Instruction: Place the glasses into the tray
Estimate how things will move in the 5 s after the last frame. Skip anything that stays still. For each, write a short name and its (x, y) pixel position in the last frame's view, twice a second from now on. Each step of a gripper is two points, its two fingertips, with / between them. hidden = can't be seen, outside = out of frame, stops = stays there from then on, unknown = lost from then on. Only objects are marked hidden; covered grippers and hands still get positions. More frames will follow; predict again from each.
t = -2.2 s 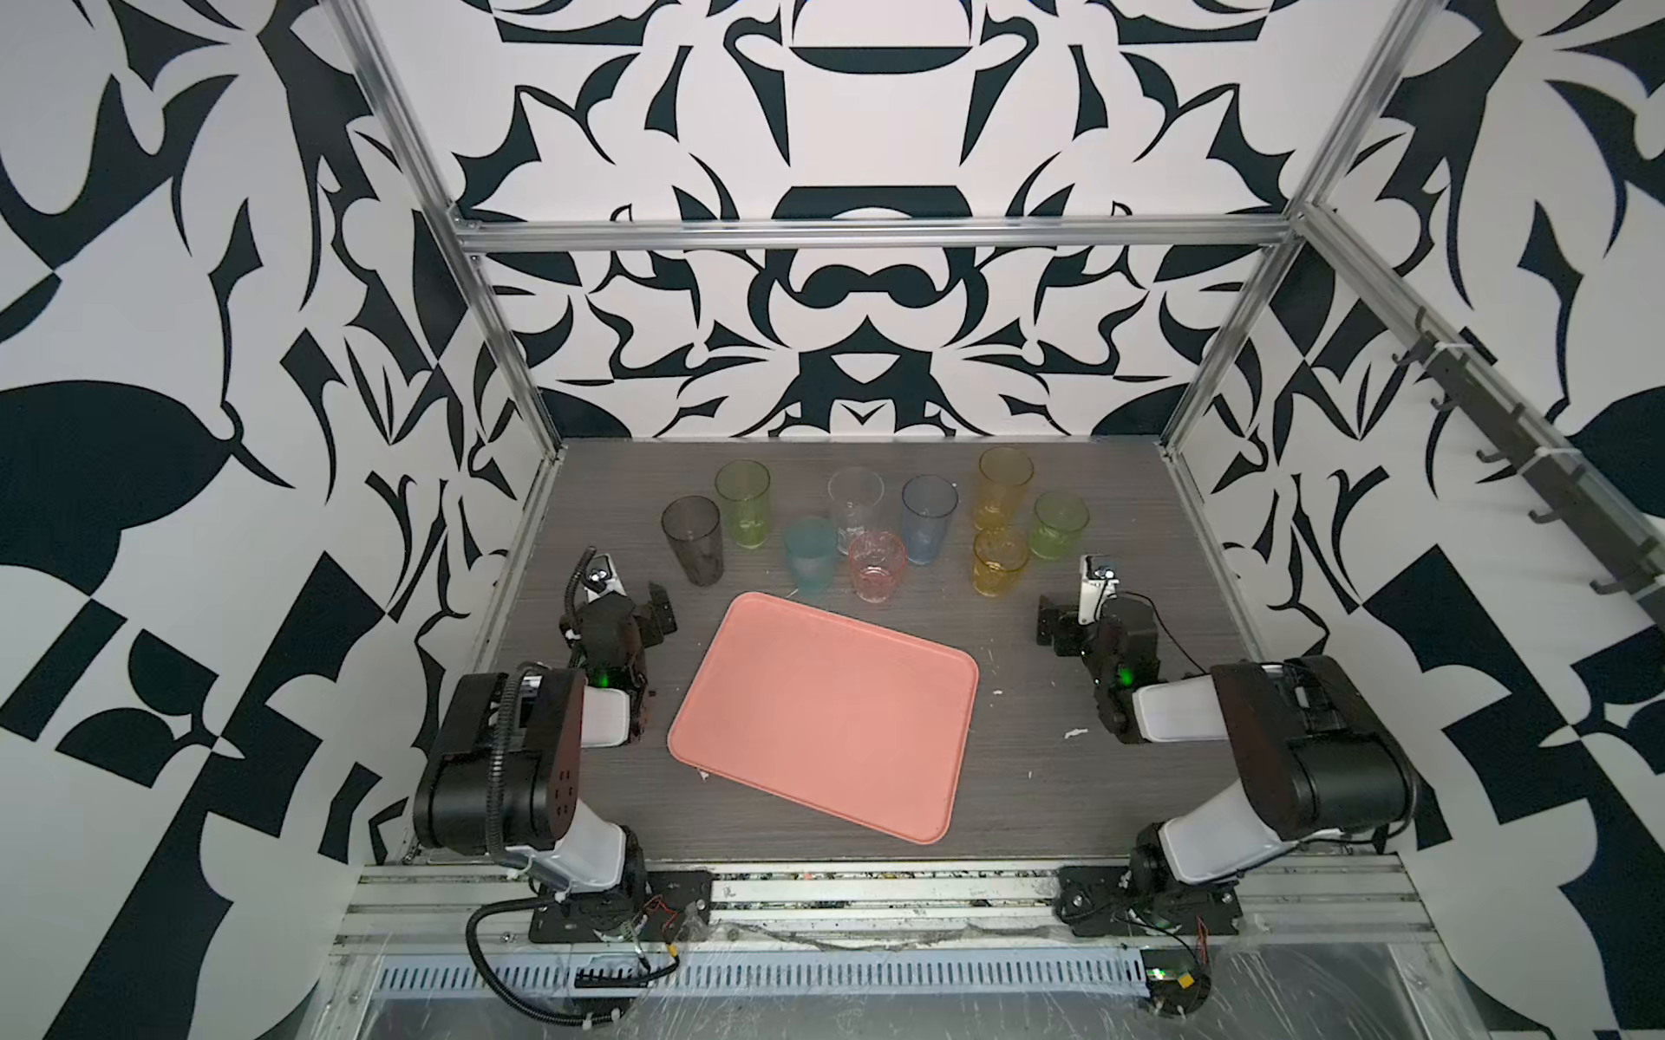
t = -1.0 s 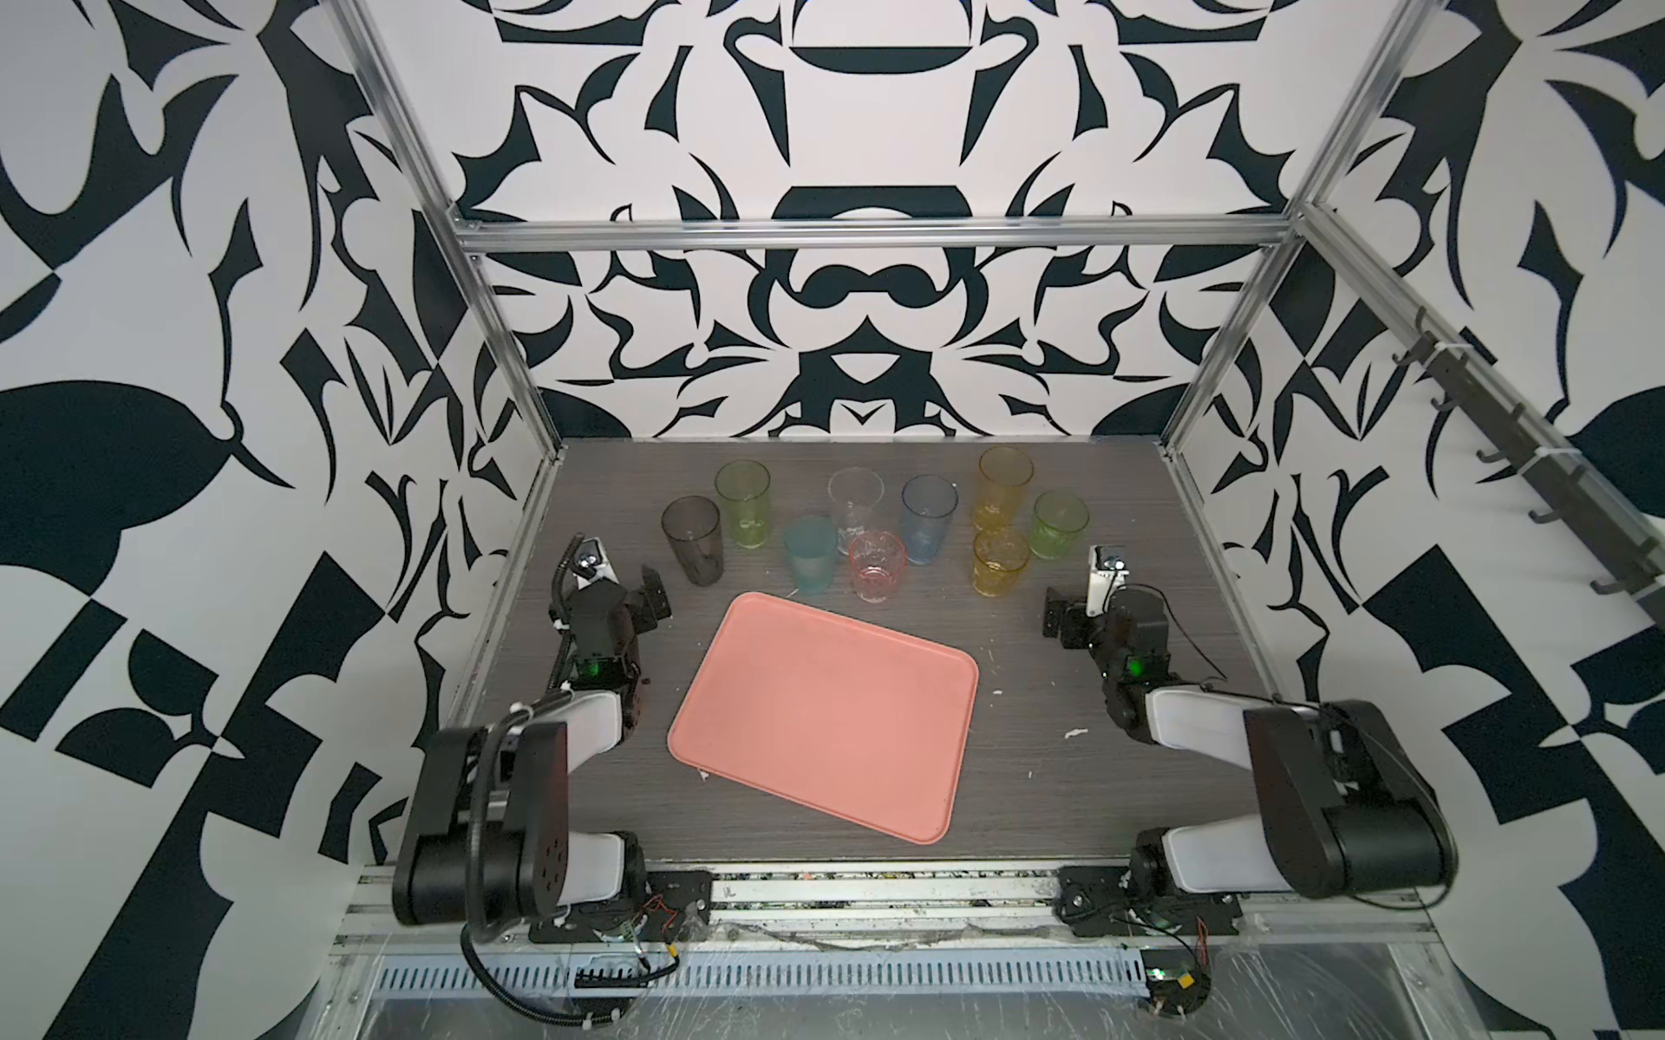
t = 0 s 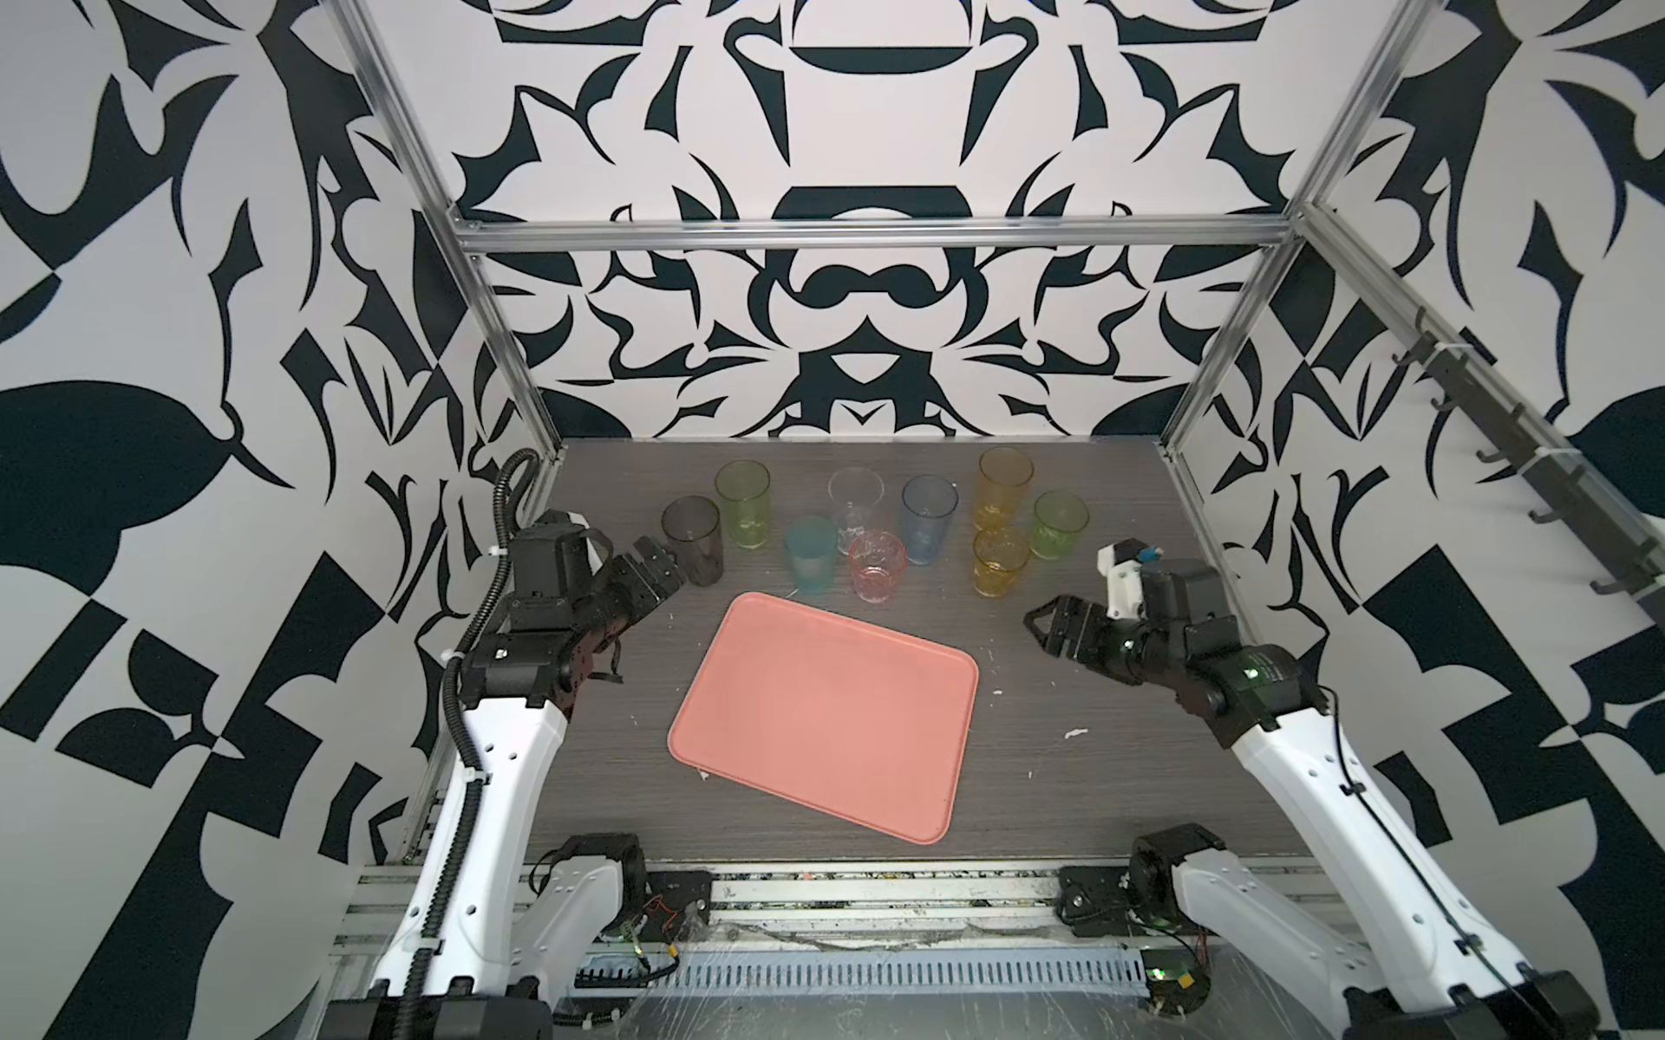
pink tray: (830, 712) (830, 712) (830, 712) (830, 712) (830, 712) (835, 716) (850, 720) (861, 719) stops
robot's left gripper: (624, 598)/(678, 554) (636, 637)/(694, 597) (642, 646)/(698, 604) stops
robot's right gripper: (1027, 616)/(1074, 637) (961, 727)/(1013, 729) (950, 745)/(994, 747) (952, 759)/(980, 759) (956, 757)/(966, 757) (968, 755)/(970, 755) (987, 743)/(989, 743) (1001, 735)/(1003, 735) (1000, 718)/(1001, 717) stops

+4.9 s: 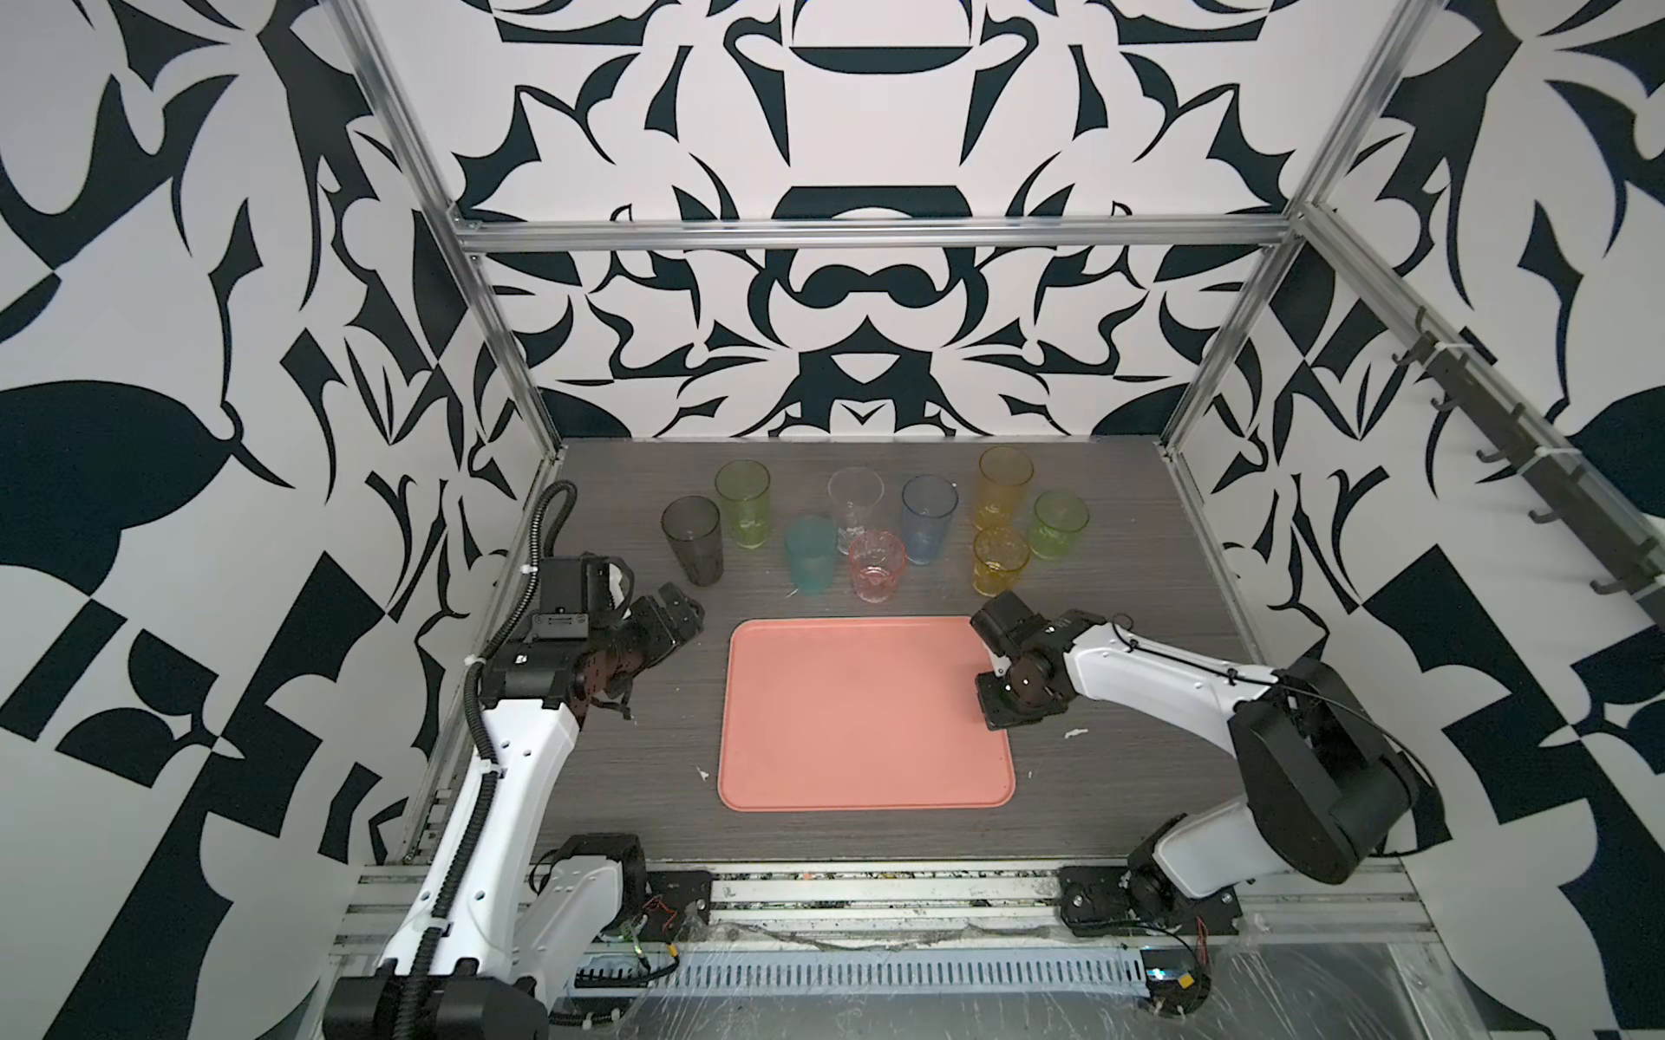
dark smoky glass: (695, 541) (695, 541) (695, 541) (695, 541) (695, 541) (695, 541) (695, 541) (694, 545) (689, 554) (708, 572) (727, 590)
robot's left gripper: (644, 653)/(700, 610) (644, 648)/(700, 605) (629, 605)/(686, 561) (604, 584)/(663, 538) (621, 571)/(679, 529) (636, 560)/(684, 529) (650, 550)/(680, 532) (660, 550)/(671, 544) (656, 558)/(660, 556) (633, 560)/(638, 558) (663, 582)/(668, 581)
robot's right gripper: (1002, 714)/(1004, 714) (996, 715)/(1022, 712) (992, 672)/(1026, 669) (998, 681)/(1046, 672) (991, 681)/(1057, 670) stops

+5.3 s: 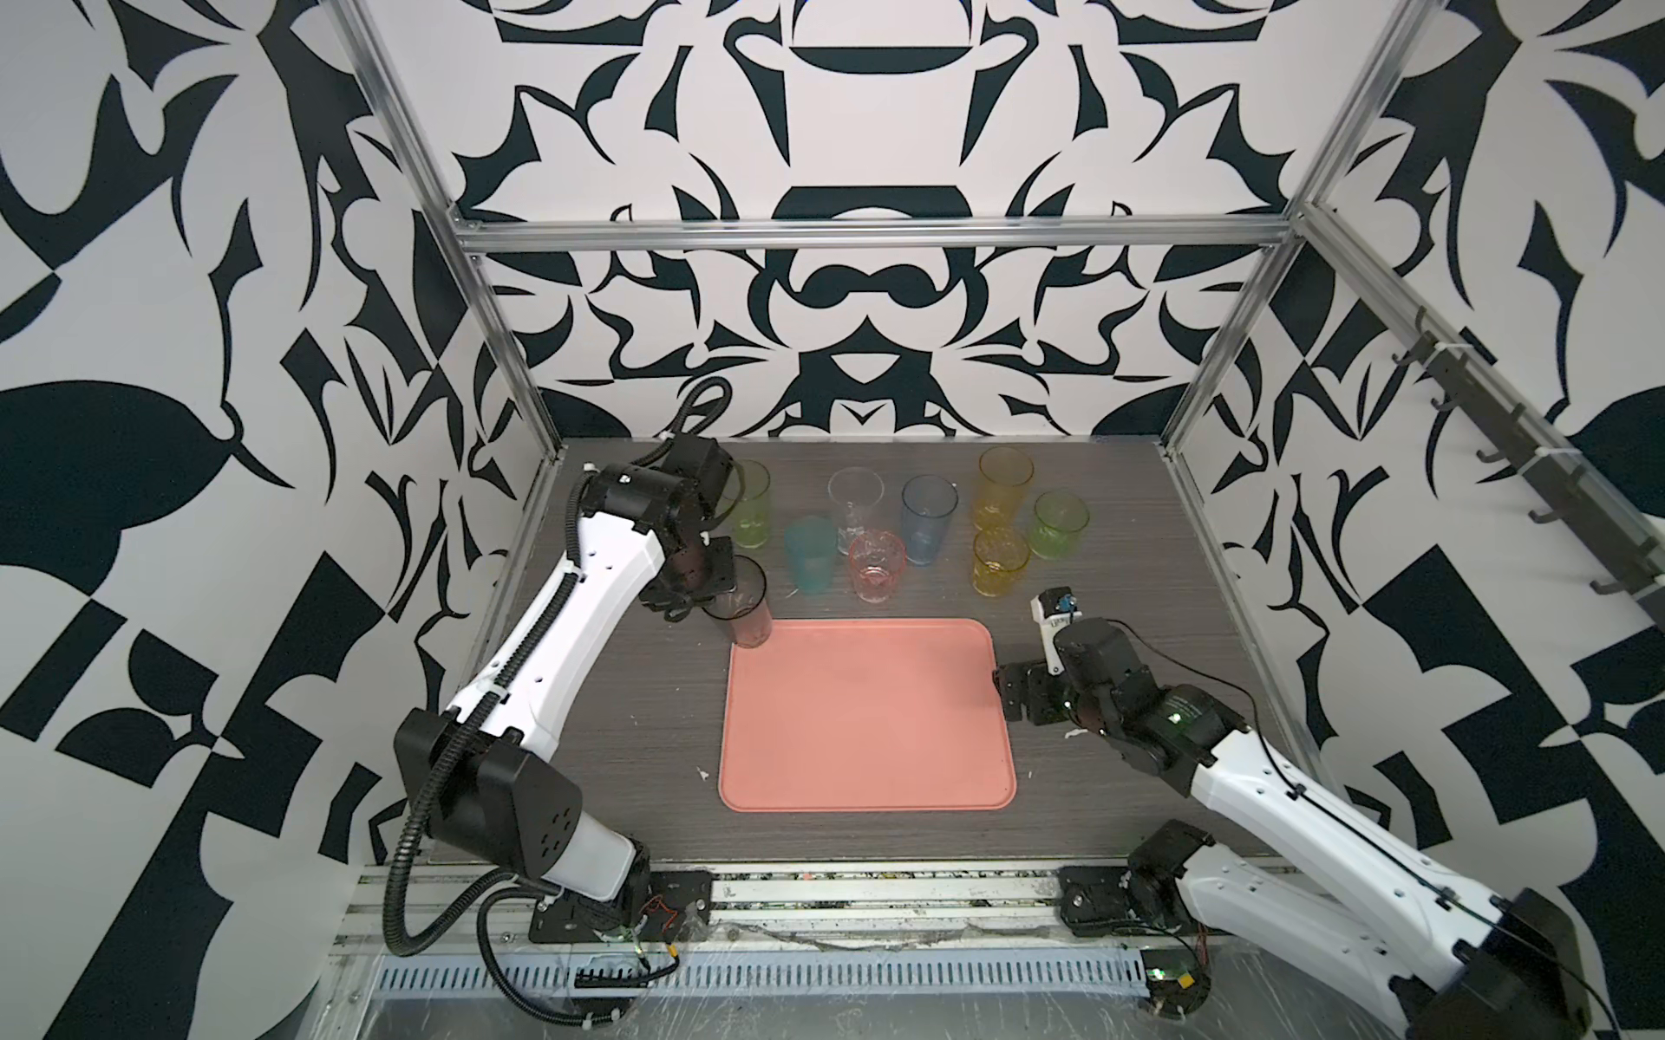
dark smoky glass: (739, 601) (754, 617) (763, 627) stops
robot's left gripper: (698, 598)/(703, 597) (724, 607)/(729, 607) (730, 619)/(735, 618) (733, 622)/(738, 622) (732, 623)/(739, 622) (725, 621)/(752, 619) (724, 592)/(760, 587) (720, 546)/(767, 539) (706, 515)/(755, 504) (687, 489)/(731, 471) (694, 488)/(735, 470)

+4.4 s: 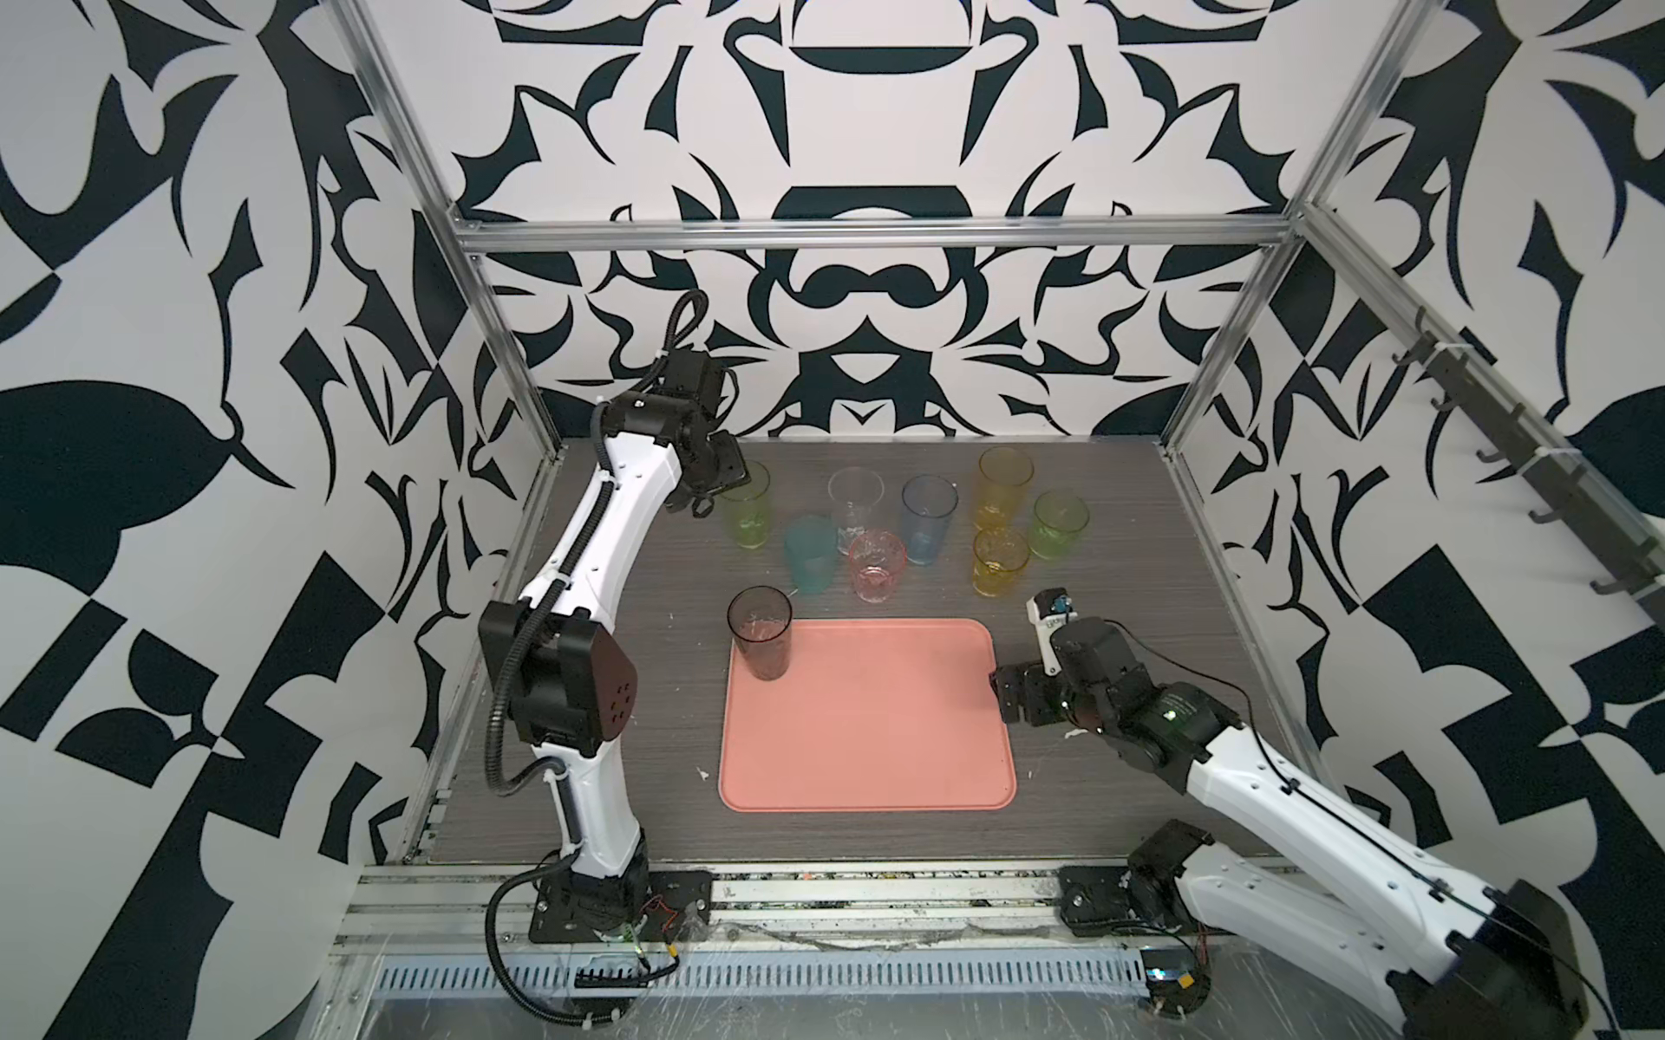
tall green glass: (744, 504) (744, 504) (744, 504) (744, 504) (744, 504) (748, 504) (752, 506) (736, 508) (709, 527) (686, 569) (674, 612)
robot's left gripper: (688, 494)/(733, 476) (693, 487)/(734, 469) (697, 498)/(734, 481) (702, 499)/(728, 487) (710, 502)/(726, 495) (719, 502)/(724, 500) (719, 504)/(723, 502) (704, 507)/(708, 505) (670, 517)/(675, 515) (645, 566)/(650, 565) (631, 607)/(636, 606)

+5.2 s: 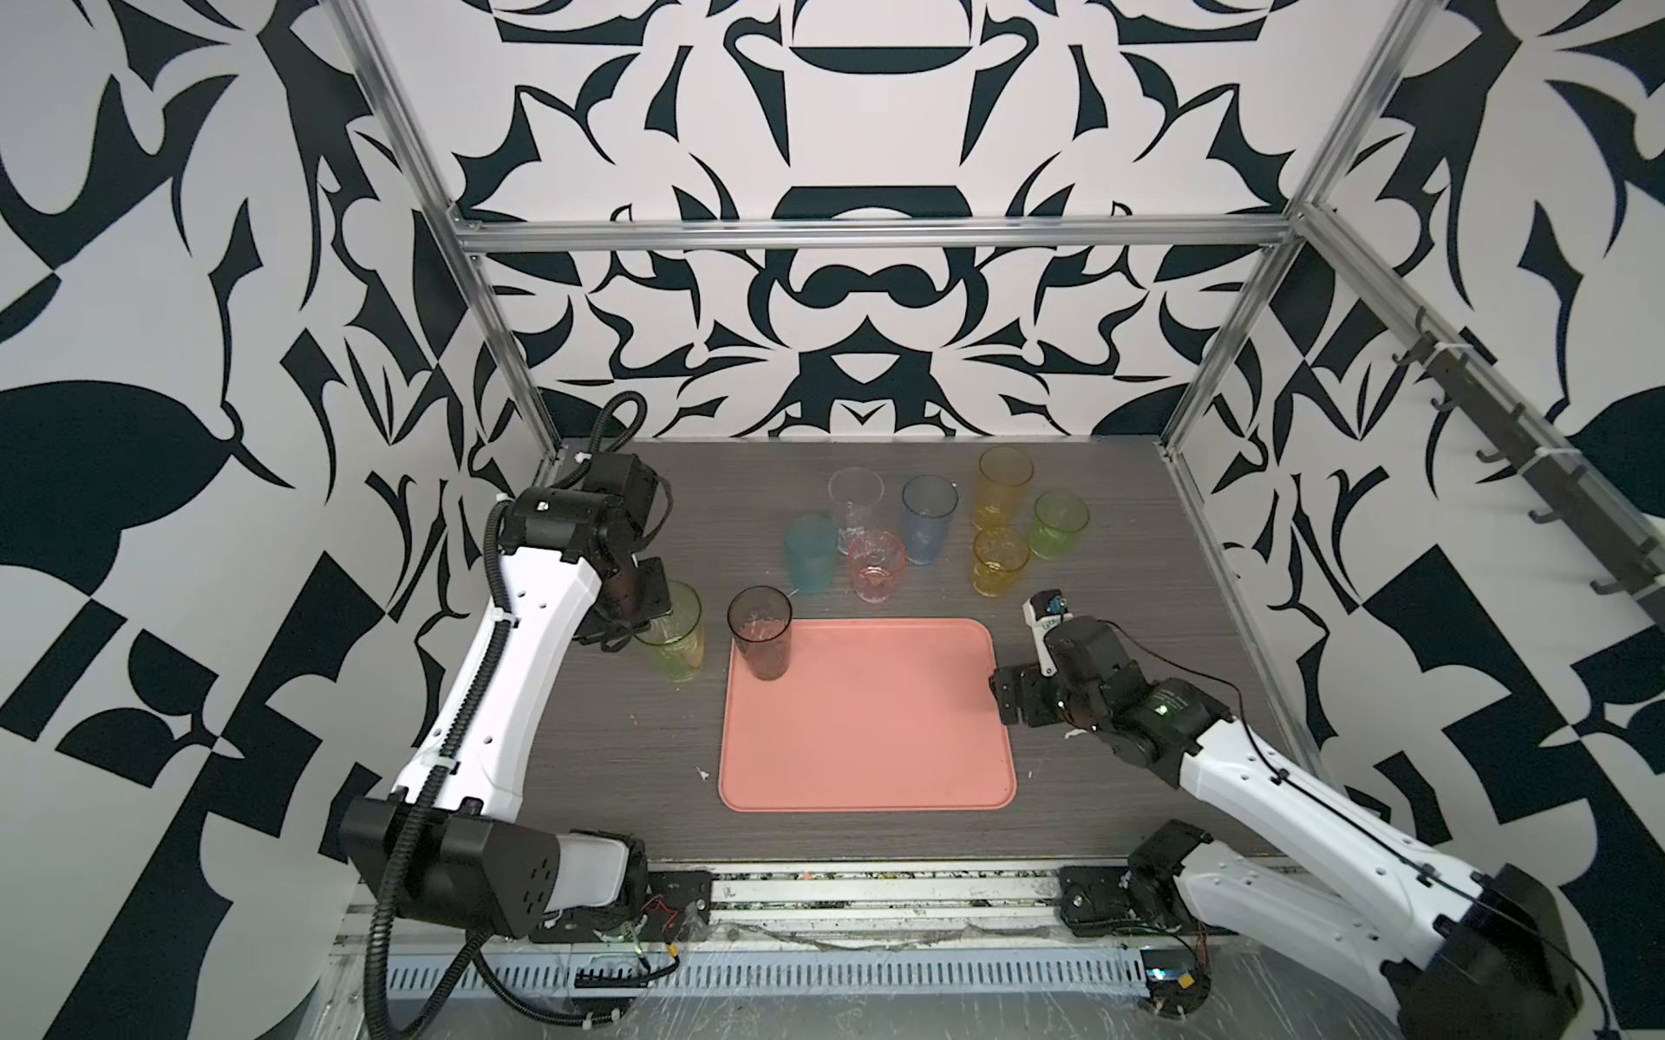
tall green glass: (671, 629) (689, 673) (726, 694) (744, 694) stops
robot's left gripper: (629, 626)/(634, 625) (647, 664)/(653, 663) (688, 683)/(693, 683) (707, 687)/(713, 687) (722, 686)/(728, 686) (723, 686)/(728, 687) (726, 684)/(731, 684) (721, 683)/(738, 682) (708, 666)/(749, 665) (700, 651)/(746, 647) (699, 618)/(746, 613)

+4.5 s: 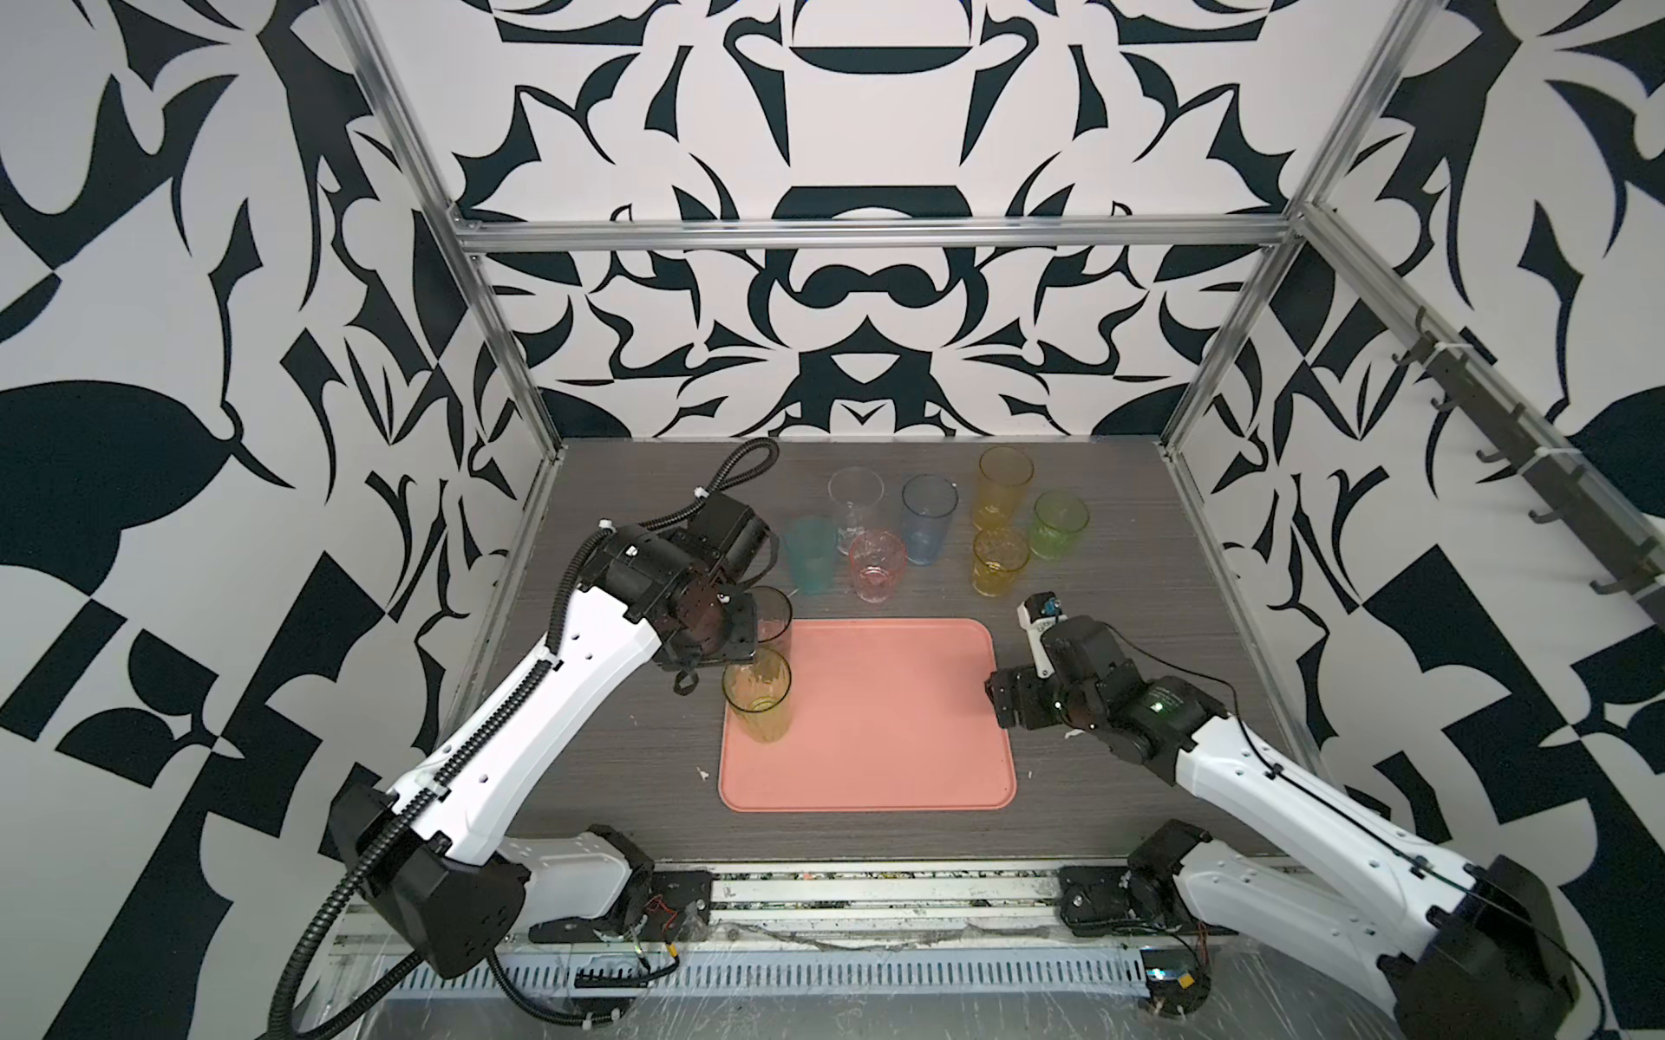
robot's left gripper: (700, 651)/(746, 647) (699, 618)/(746, 613) (721, 568)/(769, 564) (757, 518)/(803, 516) (780, 488)/(823, 485) (798, 481)/(839, 477) (811, 488)/(849, 482) (823, 489)/(847, 485) stops

